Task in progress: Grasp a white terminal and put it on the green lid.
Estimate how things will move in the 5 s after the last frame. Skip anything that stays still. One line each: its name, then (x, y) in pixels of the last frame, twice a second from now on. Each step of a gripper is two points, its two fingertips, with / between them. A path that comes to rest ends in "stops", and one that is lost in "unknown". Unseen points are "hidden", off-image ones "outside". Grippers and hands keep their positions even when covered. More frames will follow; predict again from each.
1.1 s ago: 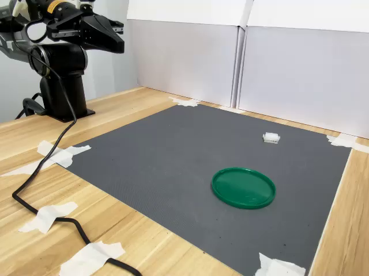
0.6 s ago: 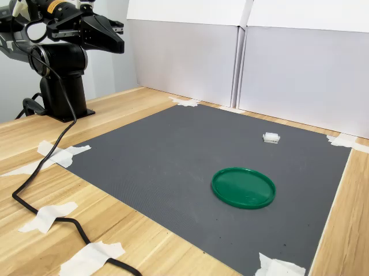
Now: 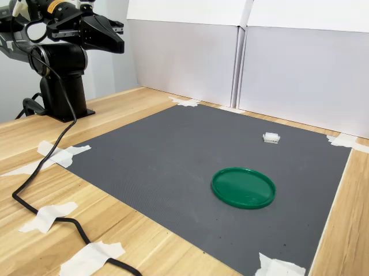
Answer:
black robot gripper: (122, 48)/(123, 47) (122, 42)/(124, 41) (125, 26)/(127, 26) (139, 37)/(143, 35) (162, 64)/(169, 61) (217, 76)/(225, 69) (259, 99)/(262, 91) (265, 121)/(268, 112) (271, 143)/(273, 133) (270, 143)/(273, 136) (269, 142)/(274, 136)

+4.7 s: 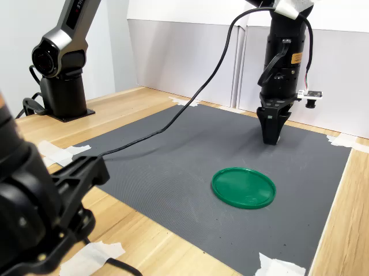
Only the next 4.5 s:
white terminal connector: (272, 138) (273, 136) (258, 145) (242, 159) (242, 168) (242, 177) (242, 182) stops
black robot gripper: (270, 143)/(273, 137) (269, 142)/(274, 135) (251, 152)/(260, 144) (237, 161)/(249, 151) (244, 158)/(256, 147) (251, 155)/(262, 142) (237, 141)/(247, 126) (191, 110)/(200, 91) (146, 80)/(153, 56) (118, 62)/(125, 36)

